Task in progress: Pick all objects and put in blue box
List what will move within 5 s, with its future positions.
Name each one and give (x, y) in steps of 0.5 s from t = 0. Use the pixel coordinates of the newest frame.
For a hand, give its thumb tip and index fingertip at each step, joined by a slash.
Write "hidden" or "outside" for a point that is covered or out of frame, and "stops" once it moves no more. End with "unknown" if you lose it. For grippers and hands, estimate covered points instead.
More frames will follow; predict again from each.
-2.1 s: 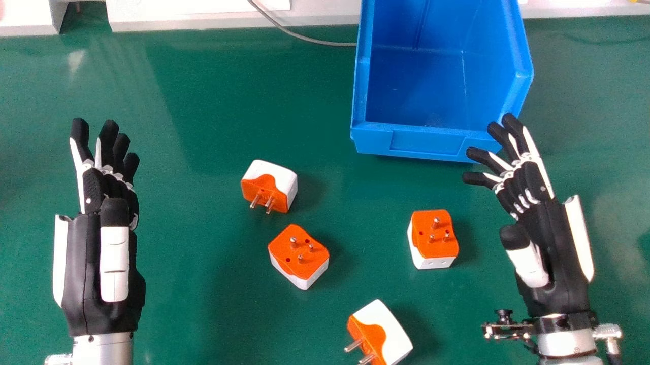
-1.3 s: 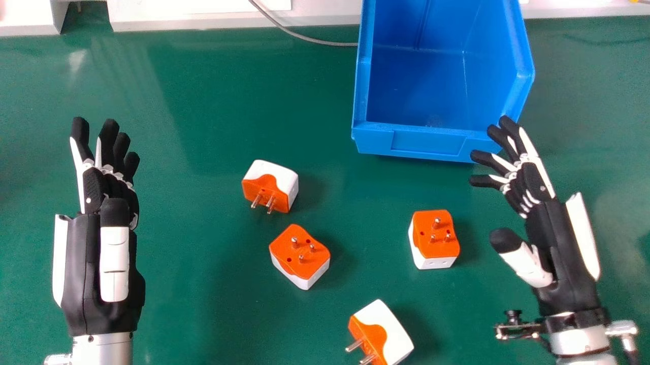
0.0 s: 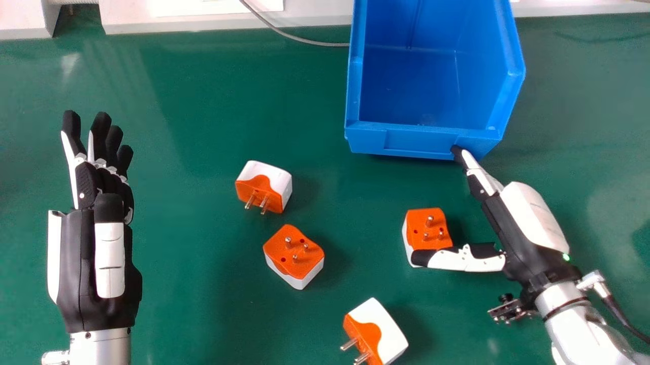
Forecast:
orange and white plug adapter: (427, 237) (420, 237) (415, 236) (413, 236) (410, 237) (410, 237) (410, 237) (410, 237) (412, 237) stops
orange and white plug adapter: (375, 334) (370, 332) (366, 331) (364, 332) (362, 334) (362, 334) (362, 334) (361, 330) (363, 330) (366, 331) (368, 332)
right robot hand: (414, 258)/(455, 149) (405, 256)/(447, 148) (399, 257)/(439, 149) (394, 263)/(432, 151) (386, 267)/(422, 152) (375, 271)/(409, 154) (365, 278)/(396, 157) (359, 281)/(386, 160) (367, 279)/(382, 168) (378, 274)/(380, 177) (384, 271)/(381, 186)

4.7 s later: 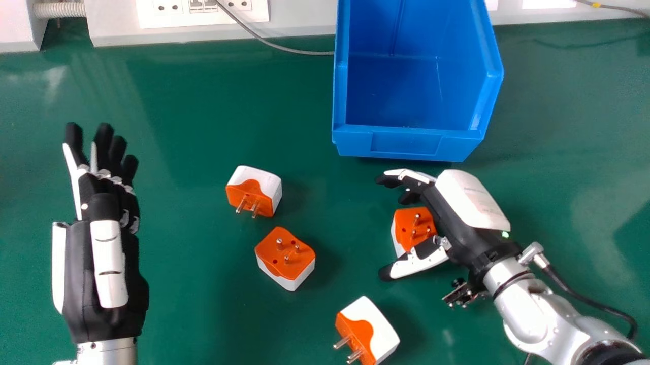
orange and white plug adapter: (415, 236) (418, 237) (420, 237) (422, 237) (428, 195) (435, 126) (434, 57) (422, 18) (430, 7) (433, 17) (426, 47)
left robot hand: (103, 197)/(73, 127) (105, 195)/(75, 125) (107, 193)/(77, 123) (110, 191)/(79, 122) (116, 191)/(82, 122) (122, 190)/(85, 122) (126, 189)/(89, 120) (130, 186)/(93, 117) (134, 183)/(93, 113) stops
right robot hand: (383, 273)/(379, 180) (384, 269)/(383, 189) (385, 265)/(386, 198) (386, 262)/(390, 207) (390, 225)/(395, 163) (393, 162)/(403, 90) (386, 90)/(403, 24) (370, 40)/(391, 0) (377, 24)/(392, 0) (383, 33)/(395, 2) (377, 68)/(391, 10)

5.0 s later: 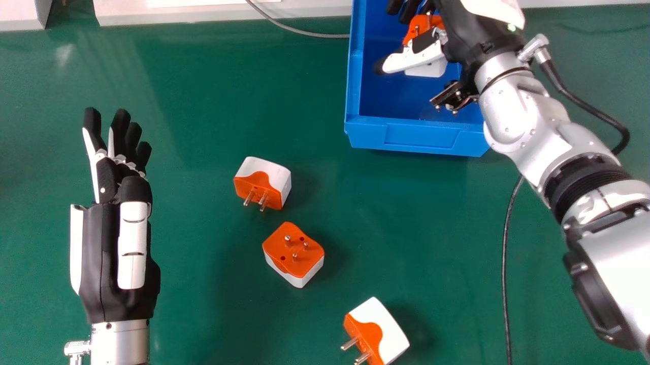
orange and white plug adapter: (426, 47) (422, 61) (425, 72) (408, 64) (408, 47) (410, 48) (409, 50) (407, 53) stops
right robot hand: (377, 68)/(391, 10) (377, 83)/(389, 27) (381, 96)/(388, 42) (383, 96)/(386, 30) (374, 95)/(391, 0) (393, 102)/(433, 7) (408, 165)/(445, 54) (402, 280)/(411, 148) (379, 336)/(381, 205) (371, 364)/(360, 252) (375, 364)/(356, 264)

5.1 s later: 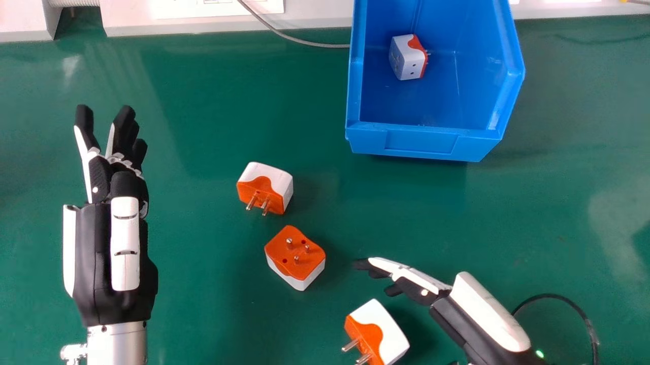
orange and white plug adapter: (377, 334) (377, 334) (375, 331) (373, 331) (372, 332) (375, 332) (377, 332) (385, 329) (394, 324) (408, 279) (426, 207)
right robot hand: (376, 364)/(355, 265) (374, 364)/(351, 269) (374, 364)/(357, 262) (369, 364)/(359, 256) (365, 364)/(359, 252) (374, 364)/(362, 262) (382, 364)/(364, 272) (383, 364)/(373, 278) (382, 362)/(384, 283) (391, 320)/(401, 240) (407, 251)/(424, 164)

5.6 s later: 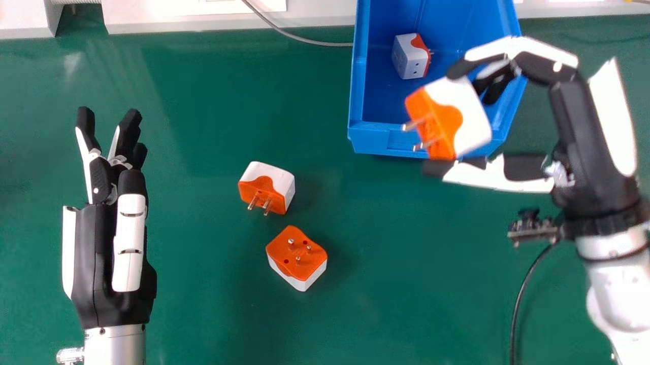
orange and white plug adapter: (411, 56) (410, 54) (414, 51) (414, 50) (413, 49) stops
orange and white plug adapter: (448, 120) (444, 45) (442, 0) (436, 6) (433, 34) (430, 63) (431, 73) (427, 79) (410, 71) stops
left robot hand: (131, 173)/(84, 112) (134, 174)/(87, 111) (138, 173)/(91, 110) (142, 172)/(95, 109) (143, 170)/(96, 106) (145, 168)/(97, 103) (145, 170)/(96, 105) (147, 171)/(96, 105) (152, 171)/(102, 105) (149, 171)/(99, 105) (146, 172)/(95, 108)
right robot hand: (426, 168)/(451, 73) (418, 91)/(446, 4) (408, 16)/(436, 0) (403, 17)/(431, 3) (404, 53)/(426, 16) (405, 88)/(420, 29) (407, 98)/(421, 40) (407, 108)/(421, 43) (398, 107)/(417, 17) (368, 97)/(402, 13) (351, 185)/(379, 75)

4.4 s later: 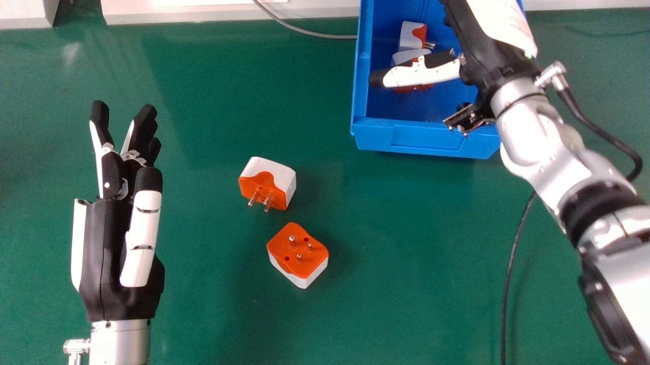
left robot hand: (149, 170)/(100, 104) (147, 172)/(96, 107) (144, 174)/(92, 110) (141, 175)/(88, 113) (142, 175)/(90, 111) (143, 174)/(91, 110) stops
right robot hand: (372, 79)/(406, 0) (355, 167)/(384, 63) (338, 256)/(361, 126) (321, 344)/(338, 189) (313, 340)/(335, 184) (305, 337)/(331, 180) (297, 334)/(326, 178) (288, 331)/(314, 189) (273, 337)/(303, 190) (265, 334)/(295, 192) (266, 321)/(294, 187)

